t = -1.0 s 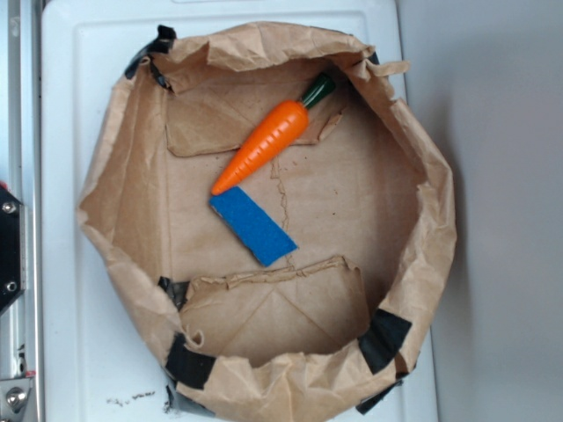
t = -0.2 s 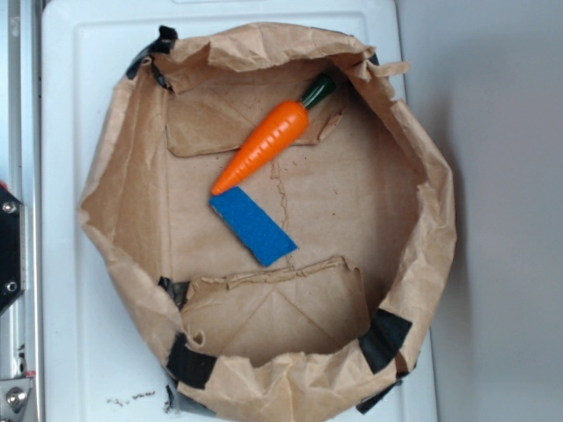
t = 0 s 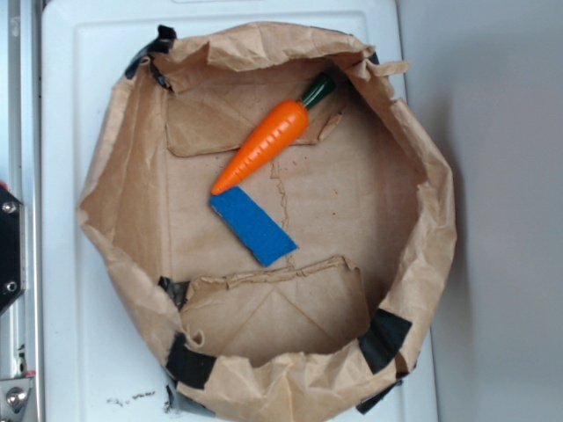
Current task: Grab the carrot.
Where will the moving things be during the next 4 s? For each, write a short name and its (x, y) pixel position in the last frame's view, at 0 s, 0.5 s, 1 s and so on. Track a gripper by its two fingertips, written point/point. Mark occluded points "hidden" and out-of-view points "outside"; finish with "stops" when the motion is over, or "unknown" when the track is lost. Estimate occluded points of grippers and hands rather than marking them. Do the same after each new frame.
black robot gripper: outside outside outside (198, 325)/(167, 225) (286, 259)/(255, 163) (307, 232)/(281, 137) (311, 227)/(286, 132) (298, 198)/(274, 115) (281, 171)/(257, 104)

